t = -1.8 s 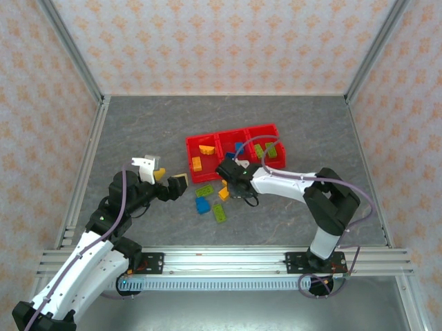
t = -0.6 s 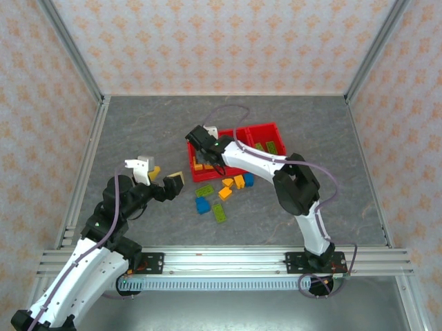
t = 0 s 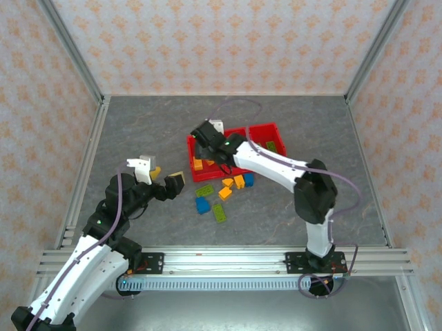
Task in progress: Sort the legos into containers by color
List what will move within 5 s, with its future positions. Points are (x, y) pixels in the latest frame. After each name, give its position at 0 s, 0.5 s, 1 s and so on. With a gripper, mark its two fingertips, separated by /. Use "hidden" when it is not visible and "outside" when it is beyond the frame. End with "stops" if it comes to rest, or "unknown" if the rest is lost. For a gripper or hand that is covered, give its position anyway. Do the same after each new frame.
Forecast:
robot's right gripper: (201, 149)/(220, 148) (236, 165)/(255, 166) (247, 169)/(264, 171) (245, 169)/(260, 171) (244, 169)/(257, 171) (244, 170)/(256, 172) (247, 175)/(258, 177) (246, 176)/(259, 178) (246, 181)/(259, 183) (256, 182)/(268, 183) (253, 181)/(269, 182)

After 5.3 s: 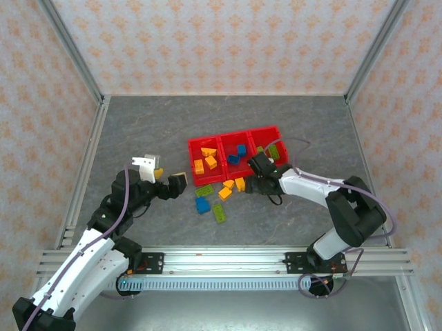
robot's right gripper: (251, 187)/(270, 187) (253, 185)/(263, 184) (250, 177)/(257, 176) (238, 159)/(248, 159) (236, 161)/(254, 161) (236, 173)/(260, 173) (233, 186)/(253, 184) (234, 187)/(249, 185) (240, 187)/(246, 186) (235, 173)/(241, 173) (210, 160)/(216, 159)

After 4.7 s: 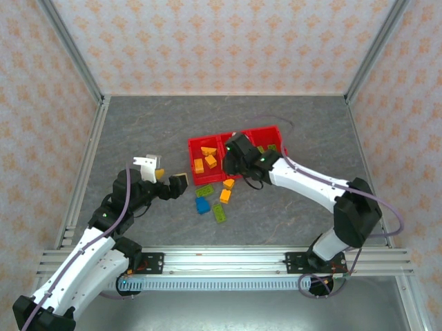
robot's right gripper: (227, 164)/(233, 164) (207, 163)/(213, 163) (200, 167)/(216, 165) (205, 168)/(229, 167) (212, 190)/(234, 191) (216, 190)/(232, 192) (221, 194)/(231, 195) (222, 194)/(229, 194) (204, 165)/(212, 165) (211, 161)/(220, 160) (206, 163)/(221, 162)

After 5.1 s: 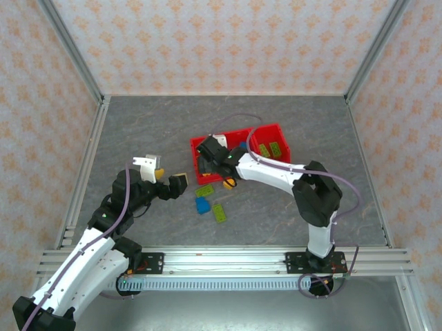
orange wedge lego brick: (229, 184) (229, 184) hidden hidden hidden hidden hidden hidden hidden hidden (206, 158)
robot's right gripper: (204, 164)/(225, 162) (218, 174)/(242, 174) (219, 182)/(242, 175) (218, 188)/(238, 178) (218, 185)/(234, 178) (220, 185)/(230, 180) (220, 179)/(227, 176) (202, 148)/(209, 146) (202, 152)/(215, 150) (200, 150)/(220, 147) (204, 189)/(225, 185)

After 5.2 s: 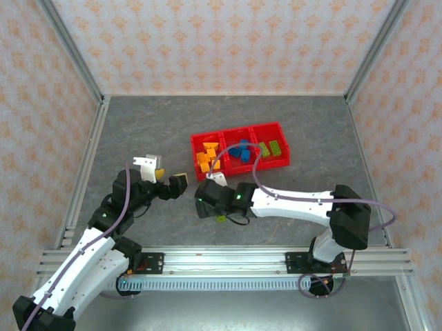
green lego brick: (219, 213) hidden hidden hidden hidden hidden hidden hidden (266, 141) stops
robot's left gripper: (164, 170)/(185, 175) (164, 171)/(186, 175) (164, 171)/(186, 175) (165, 171)/(186, 175) (165, 171)/(186, 175) (165, 171)/(186, 175) (165, 171)/(186, 175) (165, 171)/(186, 175) (165, 171)/(186, 176) (174, 178)/(195, 183) (197, 178)/(219, 188)
robot's right gripper: (203, 206)/(224, 200) (210, 216)/(231, 211) (216, 219)/(230, 214) (218, 214)/(225, 211) (226, 195)/(233, 194) (273, 150)/(280, 150) (274, 138)/(280, 138) (266, 138)/(276, 137) (262, 134)/(282, 135) (266, 144)/(291, 147) (291, 156)/(316, 162)

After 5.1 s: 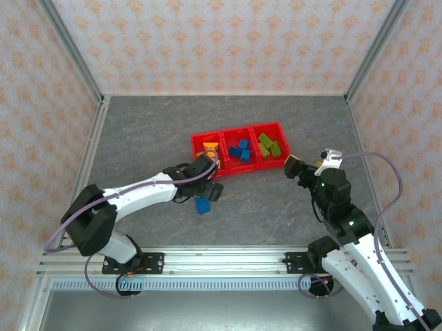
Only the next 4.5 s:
robot's left gripper: (196, 180)/(216, 189) (192, 182)/(210, 191) (196, 186)/(211, 195) (196, 184)/(212, 195) (192, 186)/(214, 194) (206, 183)/(229, 187) (204, 181)/(226, 182) (207, 183)/(222, 183) (213, 183)/(227, 184) (243, 143)/(258, 146)

